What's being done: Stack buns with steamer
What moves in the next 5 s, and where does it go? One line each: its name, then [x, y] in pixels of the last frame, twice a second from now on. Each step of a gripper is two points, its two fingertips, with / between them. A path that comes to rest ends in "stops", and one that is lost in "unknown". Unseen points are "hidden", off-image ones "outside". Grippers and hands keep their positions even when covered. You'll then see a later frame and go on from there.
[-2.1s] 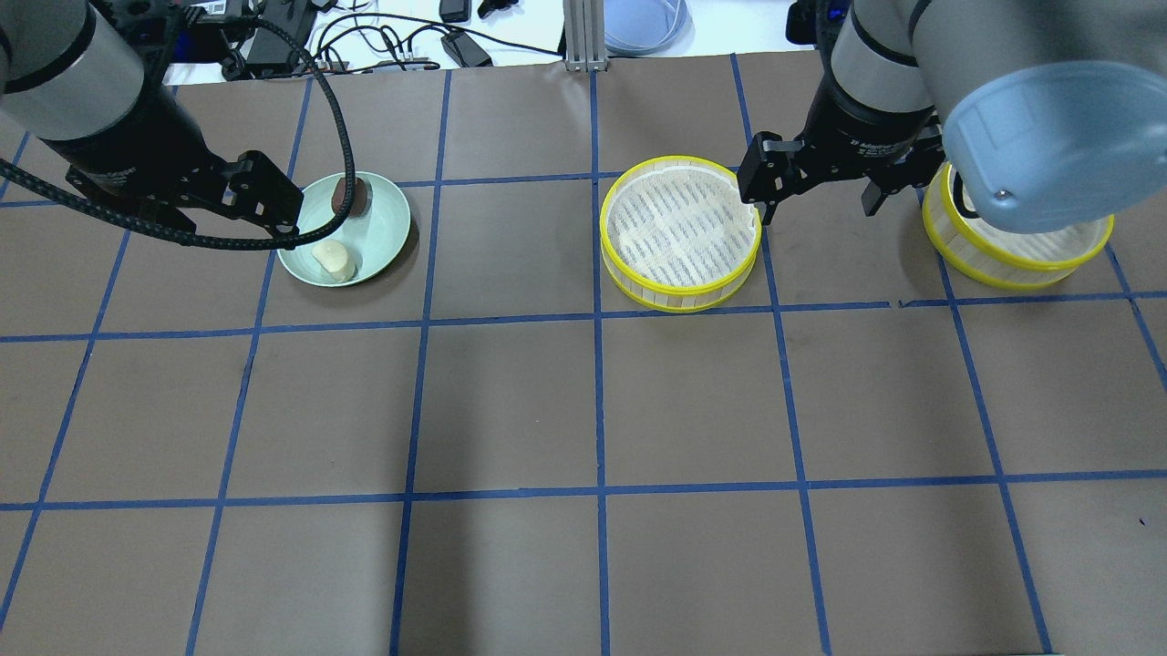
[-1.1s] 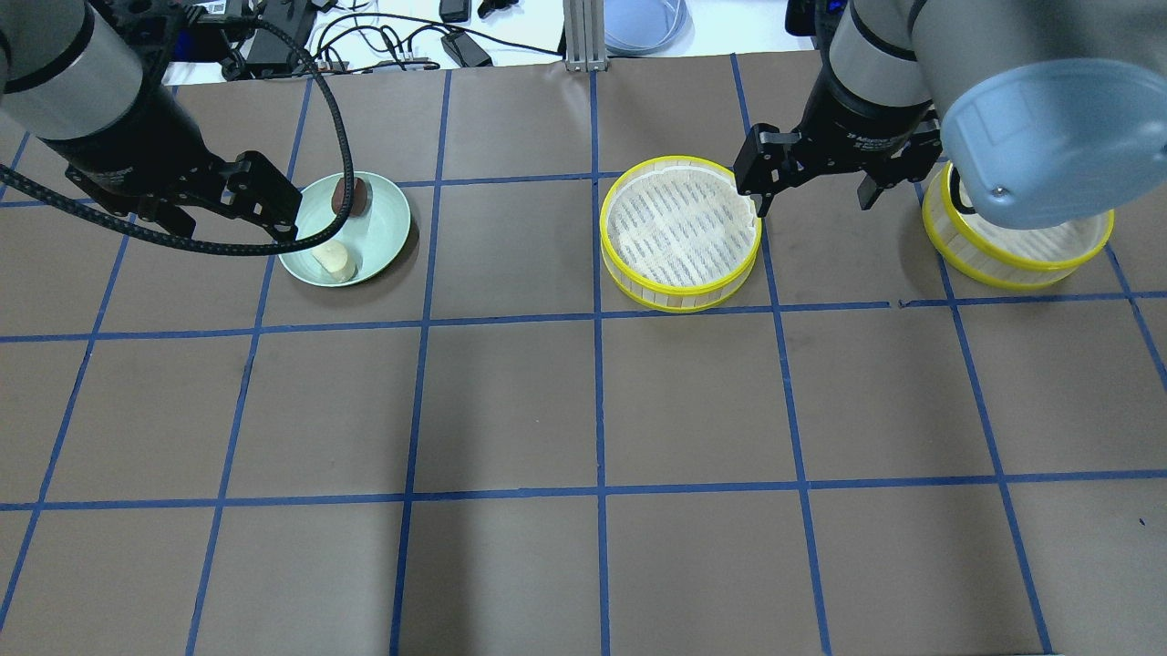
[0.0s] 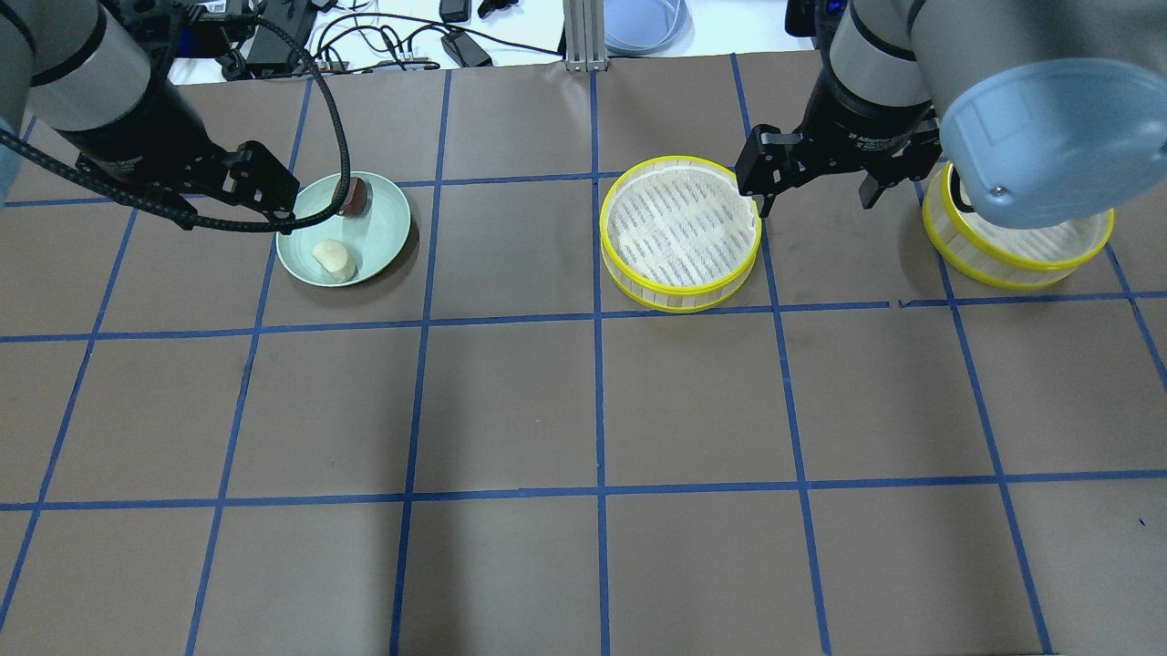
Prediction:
white bun: [334, 259] [334, 259] [334, 259] [334, 259] [338, 261] [339, 256] [383, 217] [454, 165] [562, 153] [623, 191] [669, 222]
robot's left gripper: [199, 224]/[289, 227] [223, 193]/[301, 190] [272, 211]/[336, 196] [301, 247]/[358, 232] [316, 262]/[362, 250] [335, 263]/[340, 262] [349, 209]/[354, 206] [448, 161]/[452, 158] [562, 147]/[565, 144] [639, 191]/[641, 187] [650, 226]/[672, 192]
robot's right gripper: [764, 209]/[858, 202] [785, 202]/[879, 195] [855, 179]/[944, 168] [931, 158]/[1017, 145] [1003, 147]/[1085, 130] [1056, 159]/[1130, 140] [1090, 159]/[1156, 137] [1091, 177]/[1152, 159] [1089, 186]/[1150, 173] [1085, 198]/[1144, 189] [1093, 211]/[1135, 203]

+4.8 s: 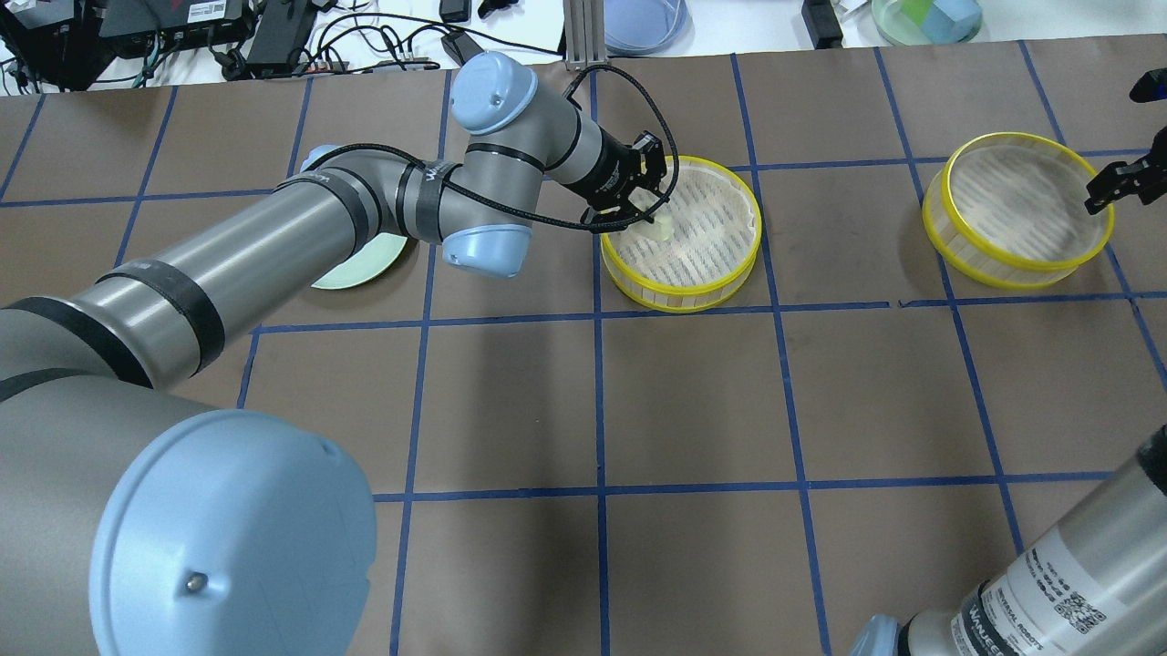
white bun: [653, 219] [692, 226] [707, 230] [707, 230] [707, 230] [707, 230] [707, 230] [707, 230] [707, 230] [707, 230] hidden
brown bun: hidden hidden hidden [350, 197] [350, 197] [350, 197] [350, 197] [350, 197] [350, 197] [350, 195] [336, 175]
yellow-rimmed steamer basket: [1018, 210] [1025, 211] [1035, 219] [1048, 228] [1060, 217] [1058, 208] [1050, 198] [1032, 188] [1004, 177] [901, 177] [751, 182]
robot's left gripper: [654, 211]/[660, 202] [645, 226]/[680, 170] [573, 165]/[613, 105] [452, 153]/[504, 105] [301, 159]/[368, 139] [245, 168]/[313, 166] [282, 169]/[339, 168] [312, 189]/[363, 187] [336, 204]/[371, 202] [345, 201]/[355, 200] [331, 178]/[340, 176]
robot's right gripper: [1093, 207]/[1142, 198] [1094, 213]/[1125, 207] [1108, 209]/[1115, 208] [1125, 206]/[1131, 205] [1149, 196]/[1156, 195] [1145, 186]/[1152, 185] [1137, 175]/[1145, 174] [1125, 163]/[1132, 161] [1099, 155]/[1107, 153] [992, 159]/[1000, 158] [829, 175]/[836, 175]

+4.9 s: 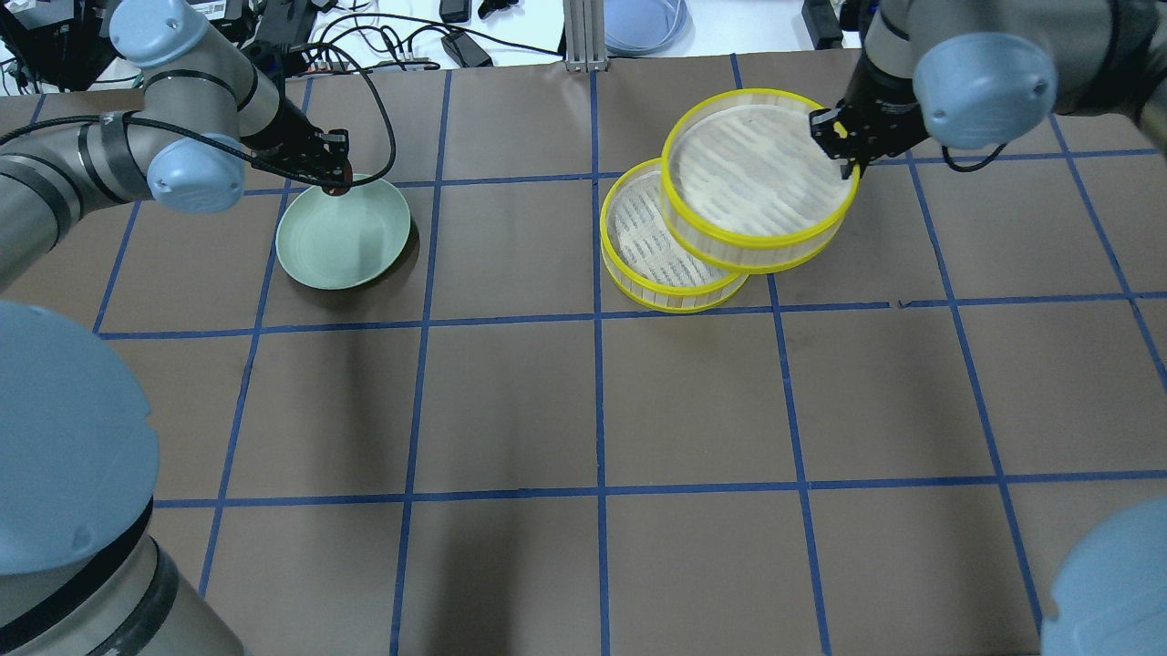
brown bun: [336, 177] [339, 162] [359, 152] [373, 148] [378, 148] [379, 148] [380, 148] [386, 147] [400, 144] [455, 128] [556, 120]
yellow-rimmed steamer basket: [760, 180] [691, 195] [682, 202] [685, 206] [687, 199] [686, 200] stops
robot's left gripper: [332, 181]/[341, 179] [334, 166]/[340, 163] [362, 154]/[368, 151] [370, 151]/[376, 147] [374, 149]/[380, 146] [375, 150]/[382, 146] [376, 151]/[382, 147] [381, 150]/[388, 146] [386, 149]/[393, 145] [445, 134]/[450, 129] [555, 116]/[559, 109]
robot's right gripper: [847, 173]/[855, 173] [769, 194]/[776, 194] [759, 213]/[765, 213] [765, 207]/[772, 208] [767, 201]/[774, 201] [765, 203]/[772, 203] [764, 209]/[771, 209] [763, 212]/[772, 212] [748, 203]/[788, 206] [753, 178]/[831, 180] [881, 148]/[975, 137]

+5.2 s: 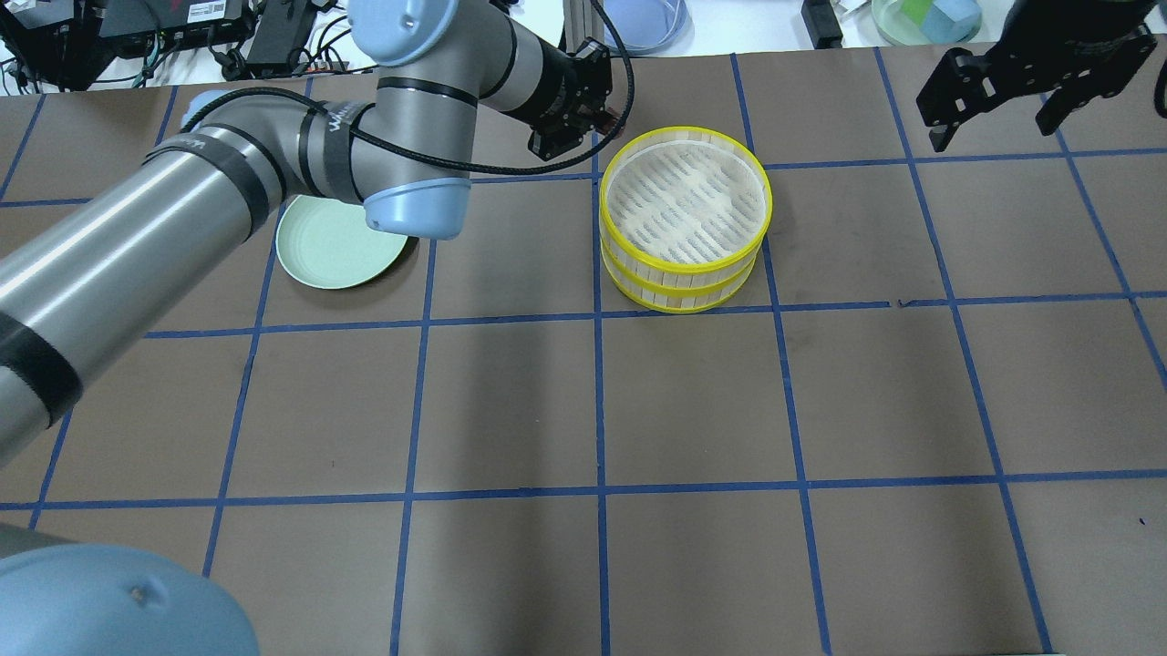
brown bun: [602, 120] [639, 152] [676, 184] [711, 208] [723, 199] [705, 197] stops
robot's left gripper: [604, 126]/[608, 119] [687, 181]/[690, 174] [685, 205]/[713, 158] [669, 198]/[710, 133] [608, 167]/[656, 108] [465, 159]/[527, 119] [293, 163]/[370, 140] [166, 183]/[259, 180] [171, 183]/[267, 181] [196, 188]/[292, 190] [202, 199]/[297, 201]
robot's right gripper: [934, 145]/[1033, 130] [946, 144]/[1054, 132] [933, 145]/[1042, 133] [930, 146]/[1039, 133] [894, 150]/[1003, 139] [787, 177]/[896, 167] [756, 190]/[858, 171] [758, 184]/[857, 167] [780, 177]/[881, 162] stops

